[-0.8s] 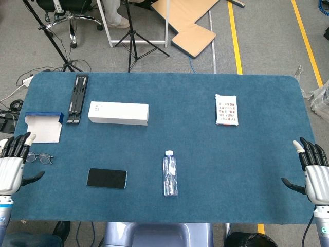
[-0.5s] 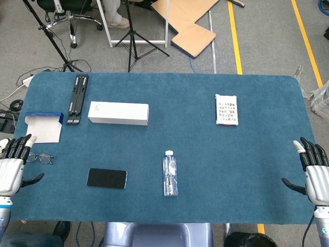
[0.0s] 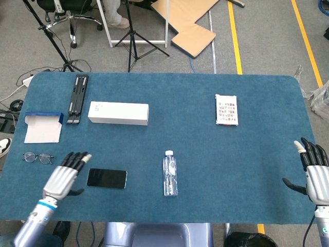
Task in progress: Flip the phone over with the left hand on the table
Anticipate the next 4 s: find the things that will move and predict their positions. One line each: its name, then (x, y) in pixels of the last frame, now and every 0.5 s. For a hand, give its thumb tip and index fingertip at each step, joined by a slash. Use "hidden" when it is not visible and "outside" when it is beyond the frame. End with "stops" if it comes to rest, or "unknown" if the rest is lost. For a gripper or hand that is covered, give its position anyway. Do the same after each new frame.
smartphone with light blue back: (107, 179) (107, 179) (107, 179) (107, 179) (107, 177) (107, 174) (108, 171) (109, 164) (110, 160)
left robot hand: (84, 190)/(90, 155) (99, 191)/(110, 159) (104, 190)/(115, 159) (105, 190)/(116, 162) (104, 187)/(114, 166) (103, 185)/(112, 168) (104, 178)/(111, 168) (104, 161)/(112, 153) (106, 151)/(111, 127)

